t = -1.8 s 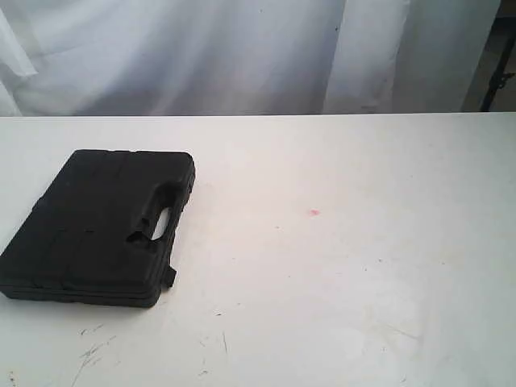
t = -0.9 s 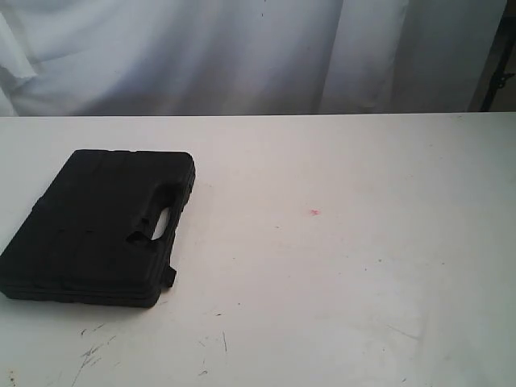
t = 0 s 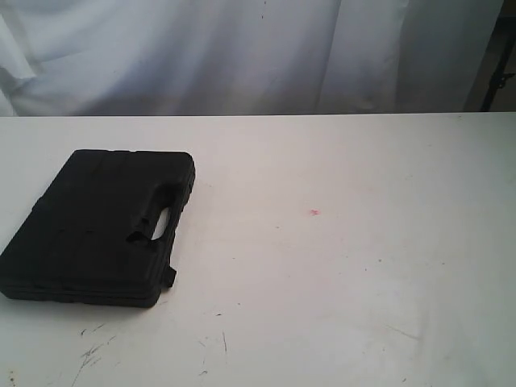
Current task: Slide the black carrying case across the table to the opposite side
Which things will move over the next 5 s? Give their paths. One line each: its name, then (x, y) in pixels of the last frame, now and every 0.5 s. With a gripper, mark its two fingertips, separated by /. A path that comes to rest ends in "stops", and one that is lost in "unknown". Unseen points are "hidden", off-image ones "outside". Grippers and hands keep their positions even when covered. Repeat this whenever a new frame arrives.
black carrying case: (100, 227) (100, 227) (100, 227) (100, 227) (100, 227) (100, 227) (100, 227) (102, 228) (125, 232) (166, 238) (189, 240)
robot's left gripper: outside outside (20, 156)/(20, 156) (128, 175)/(128, 175) (167, 199)/(167, 199) (166, 204)/(188, 205) (169, 220)/(192, 220) (175, 225)/(185, 225) (190, 228)/(200, 227) (247, 234)/(257, 232) (268, 233)/(278, 231)

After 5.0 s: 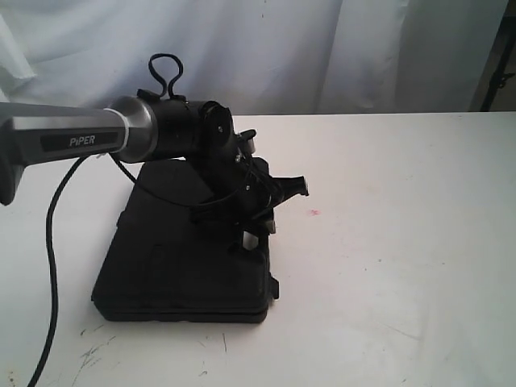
black carrying case: (189, 240) (210, 241) (235, 236) (240, 235) (241, 234) stops
robot's left gripper: (268, 233)/(278, 231) (288, 234)/(298, 231) (310, 228)/(320, 226) (316, 229)/(325, 226) (313, 225)/(338, 217) (309, 210)/(341, 204) (304, 166)/(308, 166) (214, 84)/(214, 84) (126, 135)/(126, 135) (97, 134)/(97, 134) outside

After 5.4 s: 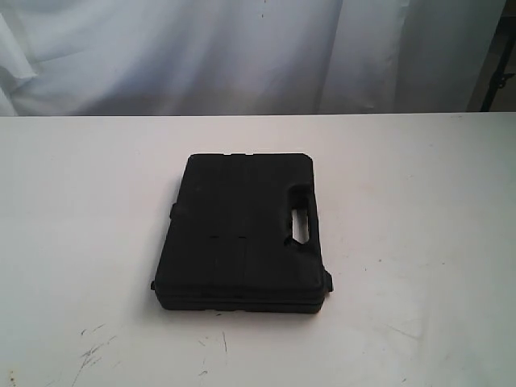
robot's right gripper: outside outside outside outside outside outside outside outside outside outside (490, 188)/(490, 188)

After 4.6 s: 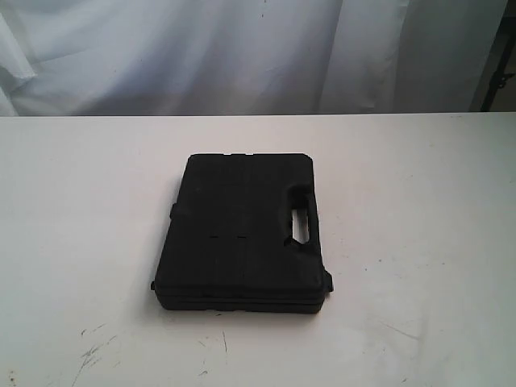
black carrying case: (244, 232) (244, 232) (244, 232) (244, 232) (244, 232) (244, 232) (244, 232) (256, 233) (292, 236) (337, 234) (370, 229)
robot's right gripper: outside (466, 183)/(466, 183) (383, 194)/(383, 194) (338, 196)/(338, 196) (321, 195)/(321, 195) (297, 193)/(326, 193) (301, 220)/(329, 220) (310, 228)/(321, 228) (347, 230)/(359, 229) (398, 228)/(410, 227) (430, 224)/(443, 222)

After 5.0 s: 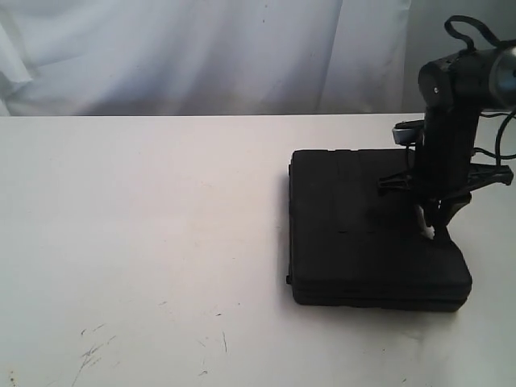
black carrying case: (370, 229) (401, 227) stops
robot's right gripper: (430, 224)/(443, 222) (460, 221)/(473, 220) (461, 221)/(474, 219) (457, 221)/(474, 219) (457, 184)/(496, 184) (460, 56)/(460, 56) outside outside outside outside outside

